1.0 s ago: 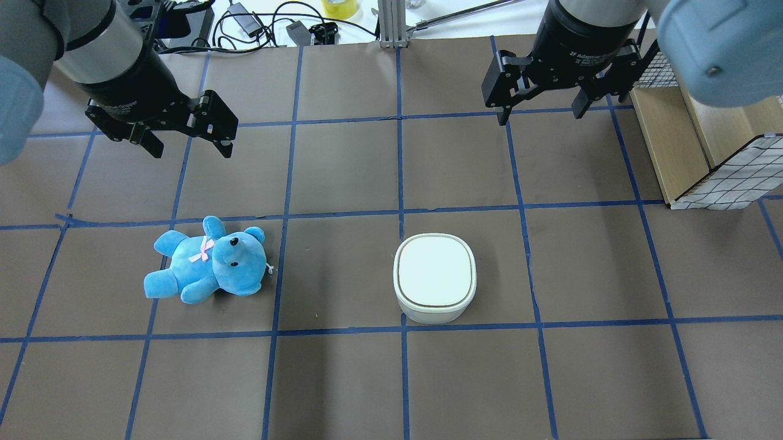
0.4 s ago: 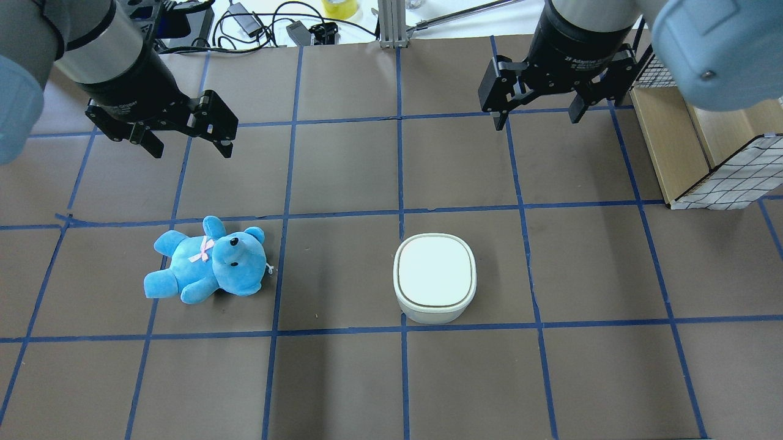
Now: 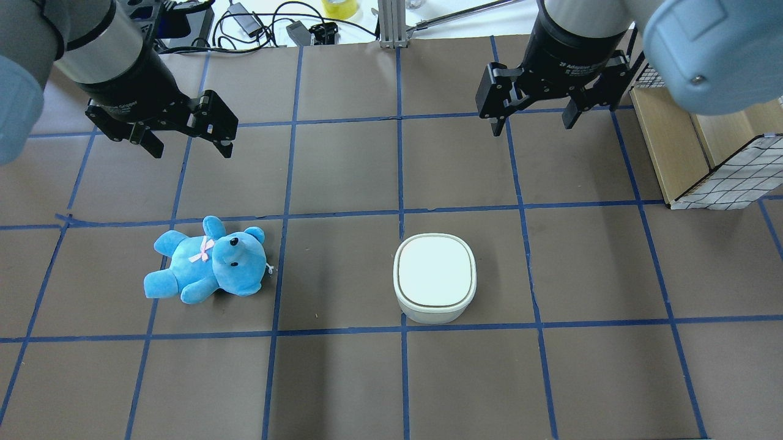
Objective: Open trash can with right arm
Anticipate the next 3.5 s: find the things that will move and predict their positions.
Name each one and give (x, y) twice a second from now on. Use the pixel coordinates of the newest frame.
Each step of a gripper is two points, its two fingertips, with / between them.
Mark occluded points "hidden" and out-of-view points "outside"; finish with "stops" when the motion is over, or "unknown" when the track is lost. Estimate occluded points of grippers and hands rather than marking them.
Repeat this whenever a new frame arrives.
white trash can lid: (434, 269) (434, 269) (434, 269) (435, 268) (431, 266) (420, 262) stops
robot's right gripper: (497, 130)/(564, 124) (464, 205)/(490, 203) (446, 258)/(447, 258) (444, 267)/(445, 267) (443, 252)/(444, 252) (437, 198)/(487, 193) (513, 130)/(579, 122) (532, 116)/(598, 109)

